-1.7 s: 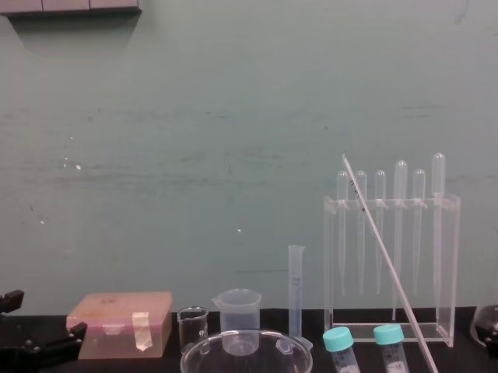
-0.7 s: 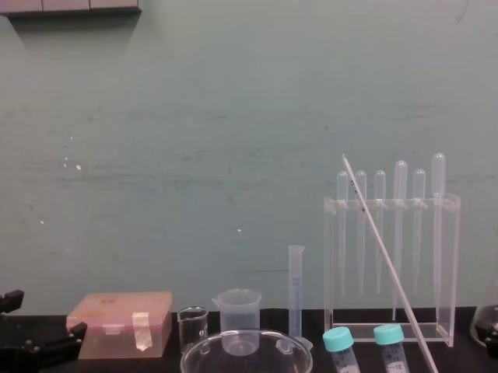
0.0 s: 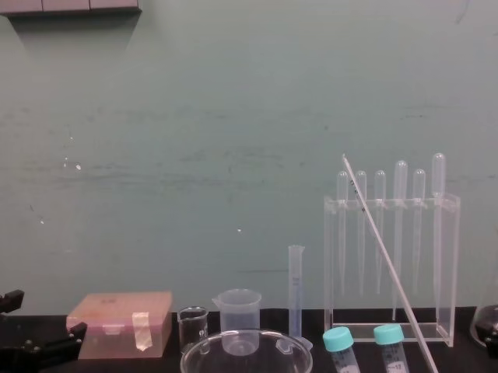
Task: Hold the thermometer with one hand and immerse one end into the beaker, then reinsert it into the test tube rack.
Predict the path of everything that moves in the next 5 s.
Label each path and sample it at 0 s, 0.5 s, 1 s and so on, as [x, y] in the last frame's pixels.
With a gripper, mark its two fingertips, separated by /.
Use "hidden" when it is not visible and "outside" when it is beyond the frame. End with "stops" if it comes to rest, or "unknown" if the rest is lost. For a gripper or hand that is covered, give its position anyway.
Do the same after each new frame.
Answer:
glass thermometer with red bulb: [403, 295] [403, 295] [403, 295] [403, 295] [403, 295] [403, 295] [403, 295] [402, 288] [404, 276] [419, 238] [413, 199]
right black gripper: [490, 345]/[479, 330] [479, 297]/[463, 287] [452, 252]/[438, 245] [364, 215]/[370, 214] [331, 224]/[350, 220] [337, 222]/[351, 219] [343, 221]/[351, 218] [349, 212]/[355, 211] [360, 197]/[364, 196] [387, 151]/[390, 150] [388, 98]/[391, 98]

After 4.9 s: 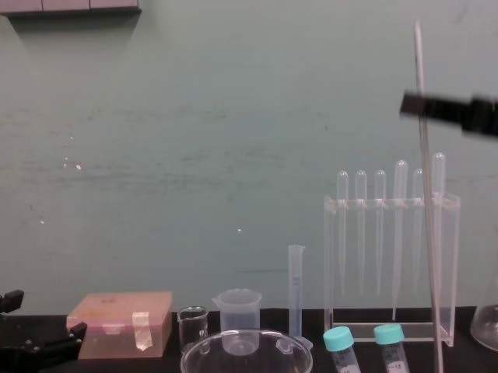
glass thermometer with red bulb: [429, 204] [351, 179] [273, 154] [211, 150] [214, 226] [225, 257] [229, 268] stops
right black gripper: [405, 104]/[408, 104] [322, 71]/[326, 72] [240, 39]/[244, 40] [174, 34]/[178, 36] [174, 131]/[178, 132] [185, 170]/[189, 170] [189, 185]/[193, 185] stops

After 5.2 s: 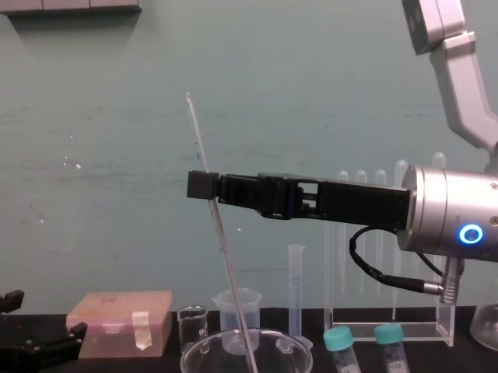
glass thermometer with red bulb: [230, 265] [228, 264] [228, 267] [227, 269] [227, 272] [228, 271] [228, 270] [228, 264] [236, 158] [304, 51] [393, 66]
right black gripper: [191, 184]/[195, 184] [189, 184]/[193, 184] [189, 187]/[193, 187] [188, 190]/[192, 190] [188, 192]/[192, 192] [189, 191]/[193, 191] [189, 191]/[193, 191] [189, 184]/[193, 184] [204, 71]/[207, 71] outside outside

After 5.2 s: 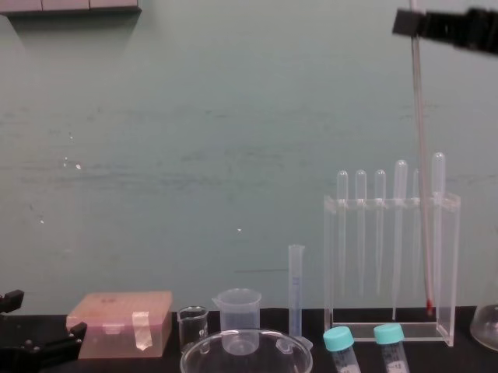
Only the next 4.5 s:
glass thermometer with red bulb: [419, 120] [423, 189] [430, 209] [431, 237] [426, 263] [423, 271] [415, 271] [406, 279] [397, 288] [390, 295]
right black gripper: [397, 22]/[400, 23] [396, 89]/[399, 89] [402, 109]/[405, 109] [400, 143]/[404, 143] [393, 178]/[396, 177] [388, 188]/[391, 186] [384, 186]/[387, 184] outside outside outside

